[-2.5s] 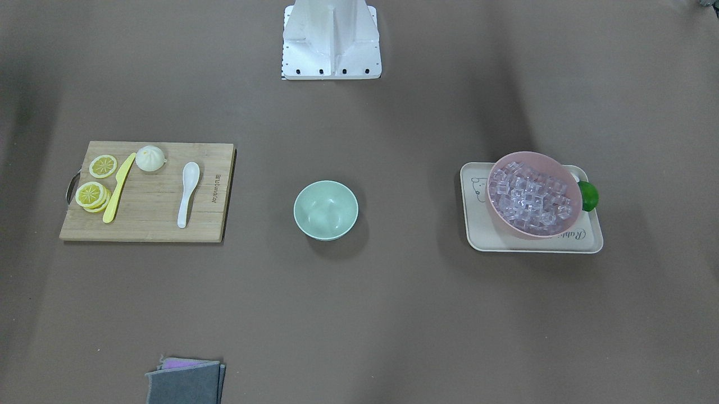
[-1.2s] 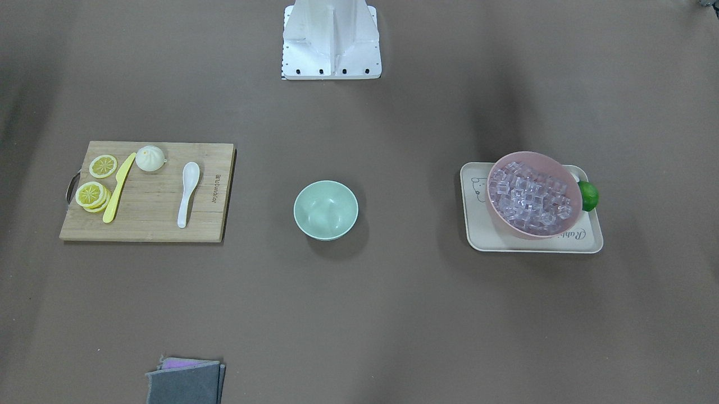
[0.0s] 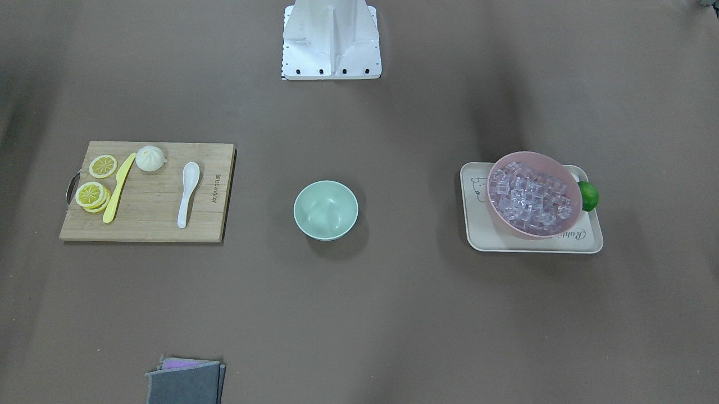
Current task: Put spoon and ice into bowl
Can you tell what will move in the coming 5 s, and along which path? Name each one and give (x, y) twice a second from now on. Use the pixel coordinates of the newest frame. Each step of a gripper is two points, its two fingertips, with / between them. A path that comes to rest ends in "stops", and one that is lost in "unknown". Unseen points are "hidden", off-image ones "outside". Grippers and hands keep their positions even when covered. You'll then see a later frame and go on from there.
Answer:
robot's left gripper: outside outside outside outside/(714, 108) (701, 132)/(663, 130) (632, 153)/(592, 151) (595, 166)/(555, 164) (591, 171)/(552, 169) stops
robot's right gripper: outside outside outside outside outside (49, 179)/(8, 186) (131, 190)/(92, 194) (181, 193)/(144, 197) (197, 199)/(164, 203) (199, 203)/(169, 206) (194, 204)/(177, 206)

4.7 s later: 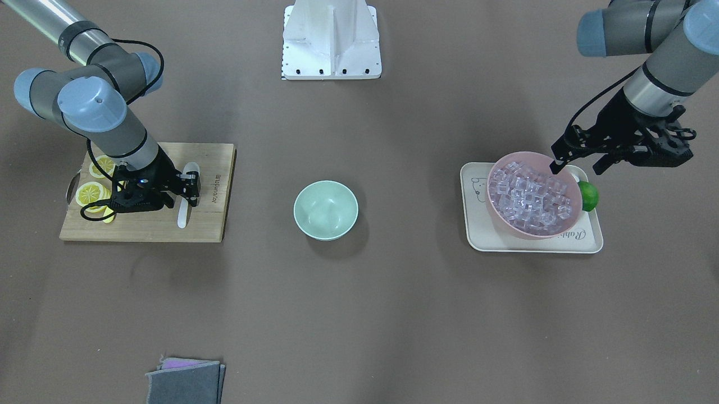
white spoon: (189, 191) (199, 192) (210, 193) (227, 197) (264, 207) (300, 218) (319, 223) stops
robot's left gripper: (594, 172)/(554, 171) (594, 172)/(554, 171) (595, 172)/(555, 171) (596, 172)/(556, 172) (596, 172)/(557, 172) (589, 172)/(550, 172) (563, 171)/(526, 169) (549, 173)/(518, 171) (543, 179)/(515, 178) stops
robot's right gripper: (197, 204)/(172, 206) (195, 204)/(181, 205) (200, 205)/(193, 206) (237, 208)/(230, 208) (299, 219)/(292, 218) (317, 223)/(306, 220) (318, 218)/(280, 211) (251, 206)/(212, 202) (229, 203)/(190, 200) (188, 201)/(148, 199) (121, 194)/(80, 195)

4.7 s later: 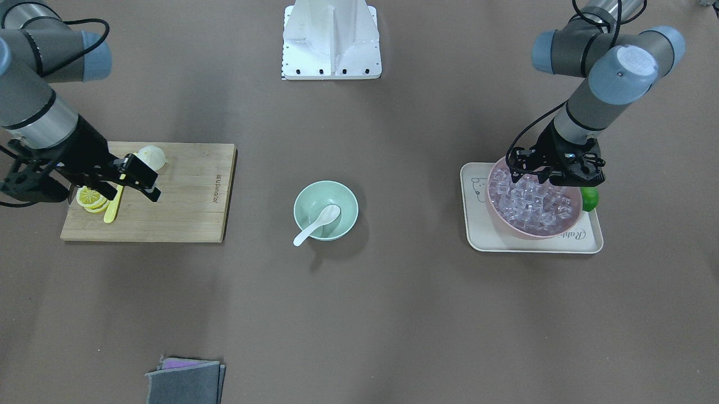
clear ice cube: (519, 184) (519, 184) (519, 184) (519, 184) (519, 184) (484, 179) (443, 174) (355, 185) (338, 202) (339, 214) (339, 214)
robot's left gripper: (539, 181)/(514, 180) (538, 181)/(513, 181) (531, 179)/(510, 179) (531, 181)/(512, 181) (524, 180)/(515, 180) (524, 172)/(514, 172) (466, 166)/(455, 165) (371, 188)/(360, 188) (342, 205)/(327, 205) (432, 201)/(390, 198) (602, 195)/(553, 184)
robot's right gripper: (159, 198)/(119, 197) (115, 193)/(74, 195) (108, 193)/(67, 194) (105, 192)/(64, 193) (101, 191)/(60, 192) (81, 187)/(41, 189) (29, 178)/outside outside outside outside outside

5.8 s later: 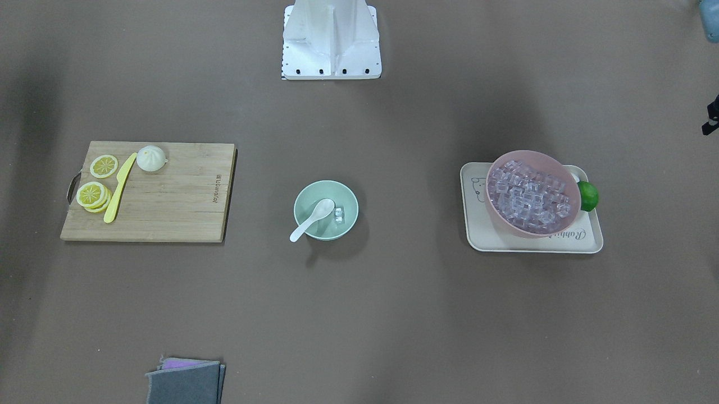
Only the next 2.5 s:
robot's left gripper: outside/(706, 132) outside outside outside outside outside

